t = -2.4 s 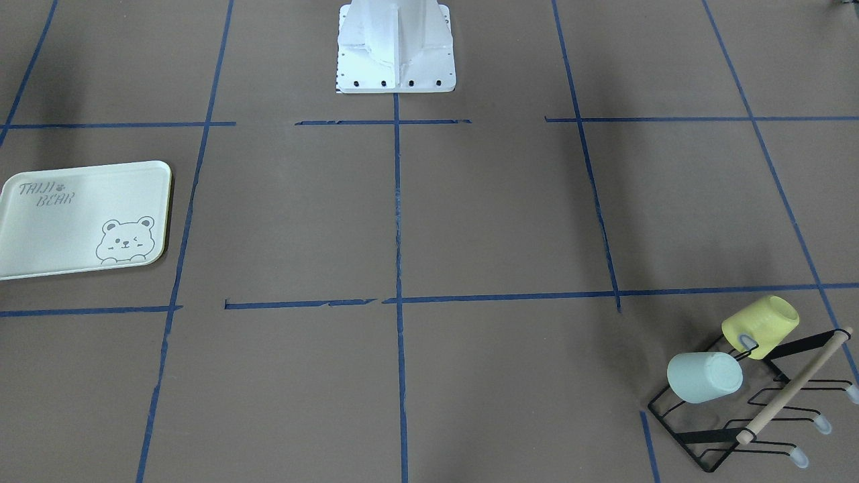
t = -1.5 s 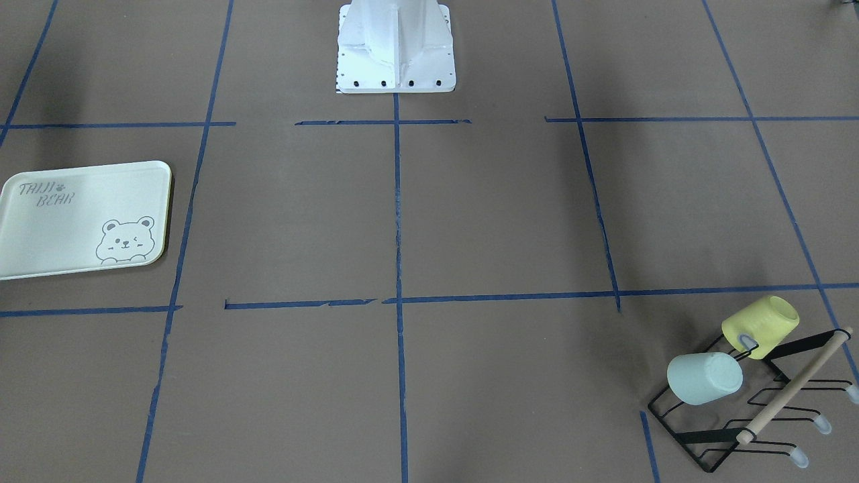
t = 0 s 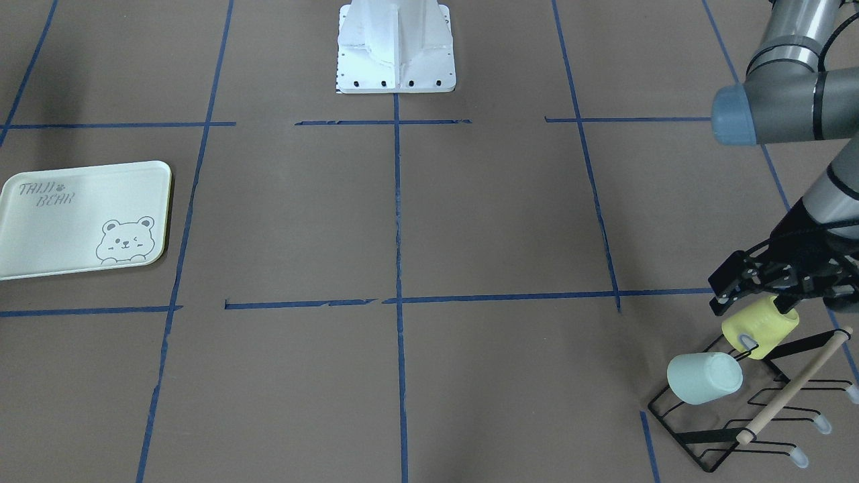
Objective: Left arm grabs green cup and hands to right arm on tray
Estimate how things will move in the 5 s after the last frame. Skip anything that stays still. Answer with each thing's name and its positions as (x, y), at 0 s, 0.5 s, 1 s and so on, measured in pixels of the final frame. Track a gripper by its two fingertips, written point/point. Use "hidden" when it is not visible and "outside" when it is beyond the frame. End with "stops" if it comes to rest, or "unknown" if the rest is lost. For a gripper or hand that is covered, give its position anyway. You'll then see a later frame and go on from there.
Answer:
pale green cup: (705, 377) (705, 377) (705, 377) (705, 377) (705, 377) (711, 373) (718, 367) (713, 354) (678, 322) (643, 290) (548, 234)
robot's left gripper: (778, 306)/(719, 307) (781, 370)/(721, 373) (770, 385)/(711, 387) (752, 379)/(695, 381) (745, 376)/(689, 378) (741, 376)/(688, 377) (739, 377)/(699, 378) (768, 343)/(725, 345) (771, 305)/(729, 311) (682, 282)/(649, 287) (561, 224)/(534, 225)
robot's right gripper: outside outside outside outside outside outside outside outside outside outside (92, 152)/(54, 168)

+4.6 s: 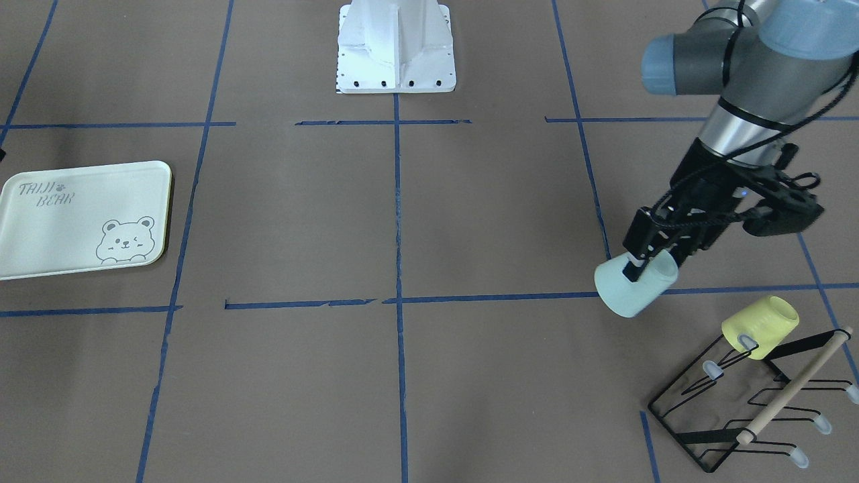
pale green cup: (635, 283) (523, 220) (454, 171) (424, 134) (408, 101) (392, 68) (385, 54) stops
robot's left gripper: (658, 269)/(626, 274) (540, 213)/(514, 213) (462, 159)/(441, 152) (434, 127)/(417, 115) (422, 103)/(411, 89) (408, 78)/(397, 63) (401, 65)/(390, 50) (400, 60)/(389, 45) (400, 58)/(389, 43) (400, 58)/(389, 43) (408, 62)/(394, 40)
robot's right gripper: (7, 158)/outside (119, 149)/(84, 167) (212, 103)/(192, 135) (306, 47)/(295, 92) outside/(339, 51) outside/(344, 46) outside/(359, 46) outside/(371, 51) (380, 4)/(378, 47) (384, 19)/(383, 37) (383, 29)/(383, 31)

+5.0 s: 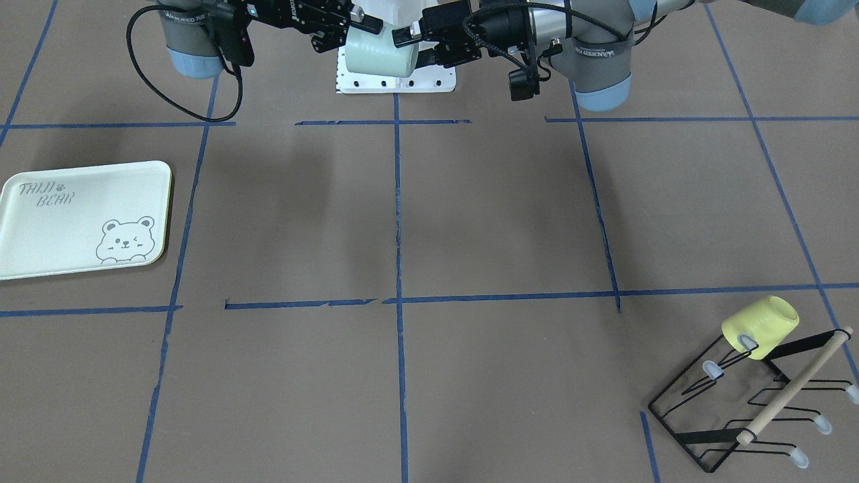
pale green cup: (381, 51) (377, 69) (374, 87) (306, 131) (172, 202) (91, 210) (31, 204) (19, 201) (8, 198) (32, 202) (59, 206)
robot's left gripper: (409, 62)/(394, 40) (423, 79)/(411, 57) (467, 156)/(451, 149) (572, 219)/(535, 223) (714, 204)/(659, 199) (848, 176)/(786, 164) outside outside outside stops
robot's right gripper: (383, 29)/(383, 31) (379, 37)/(379, 39) (378, 71)/(378, 72) (305, 160)/(304, 160) (187, 205)/(185, 205) (100, 200)/(98, 201) (37, 190)/(35, 190) (14, 180)/(12, 180) (14, 182)/(12, 183) (61, 193)/(59, 193) (87, 203)/(83, 203)

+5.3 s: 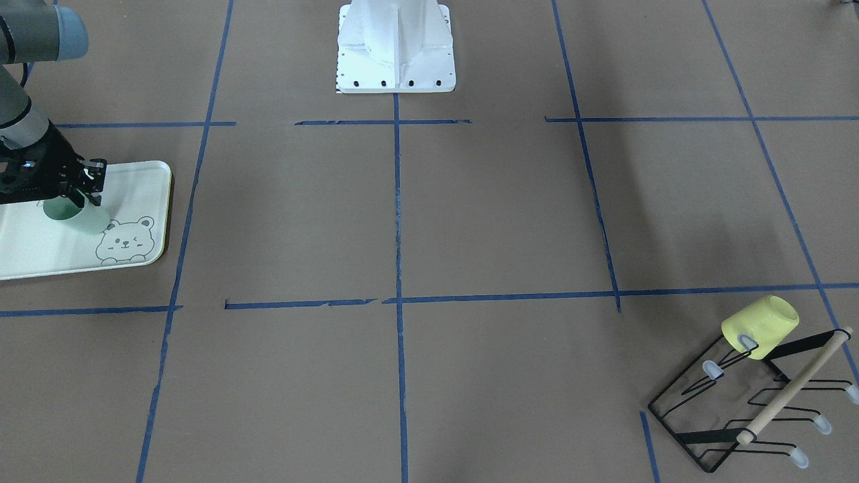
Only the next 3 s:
robot's right gripper: (106, 202)/(79, 205) (81, 186)/(25, 194) outside outside stops

